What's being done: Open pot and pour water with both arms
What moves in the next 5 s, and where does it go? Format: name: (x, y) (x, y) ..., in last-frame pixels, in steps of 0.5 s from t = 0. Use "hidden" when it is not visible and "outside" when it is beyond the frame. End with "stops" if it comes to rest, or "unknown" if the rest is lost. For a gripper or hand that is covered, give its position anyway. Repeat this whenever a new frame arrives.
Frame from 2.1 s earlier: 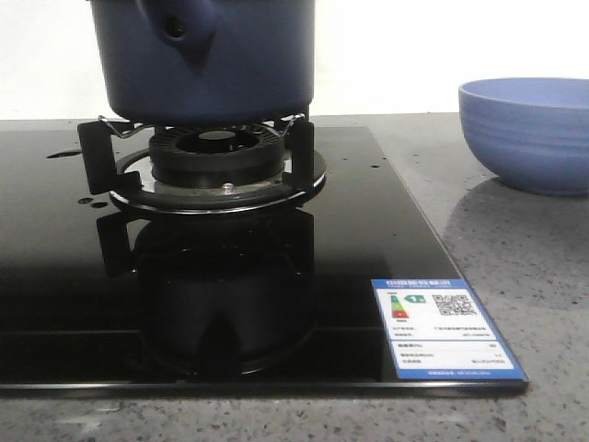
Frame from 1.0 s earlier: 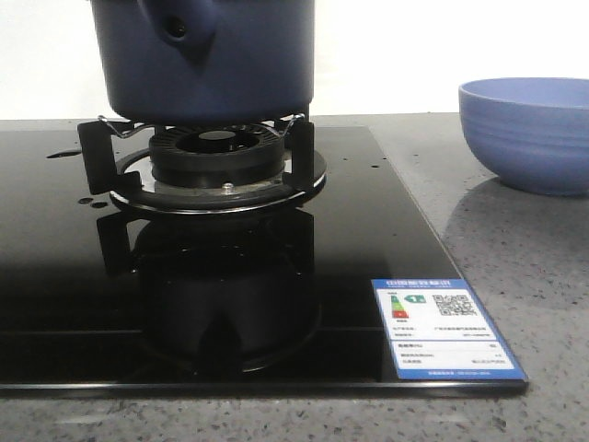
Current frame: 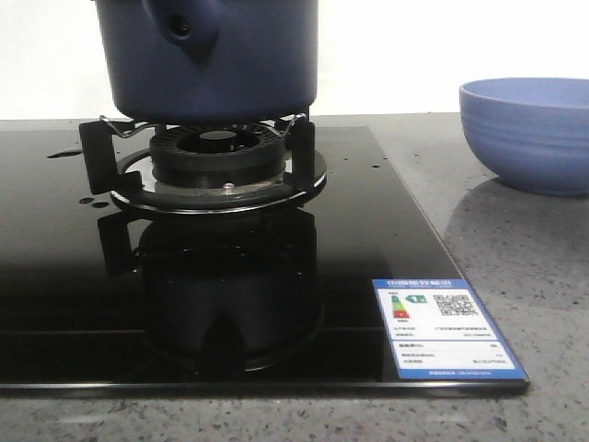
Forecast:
light blue bowl: (549, 135) (549, 135) (549, 135) (549, 135) (549, 135) (549, 135) (549, 135) (544, 135) (538, 134) (534, 123) (514, 46)

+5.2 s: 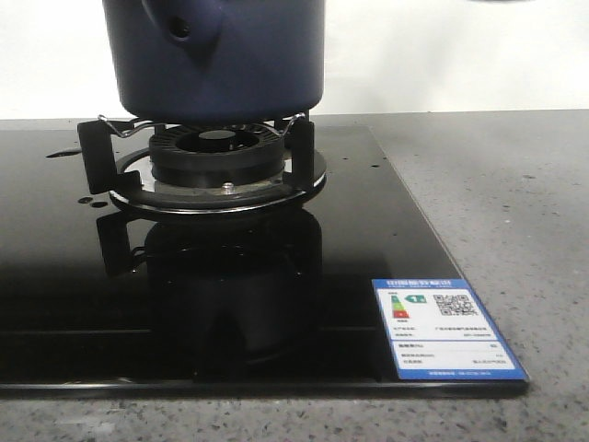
light blue bowl: (502, 0) hidden hidden hidden hidden hidden hidden hidden hidden hidden (480, 0)

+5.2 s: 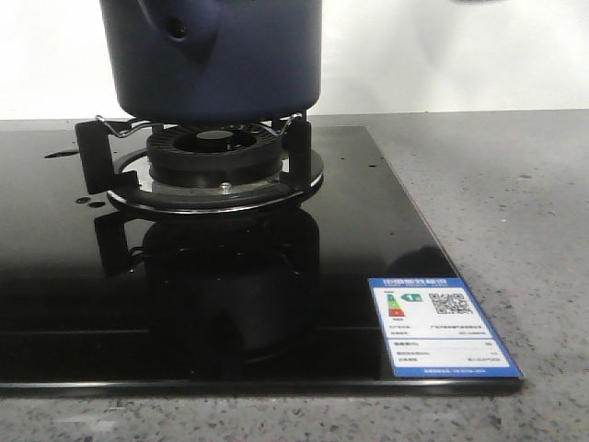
light blue bowl: (480, 0) (507, 64) (533, 128) (539, 141) stops

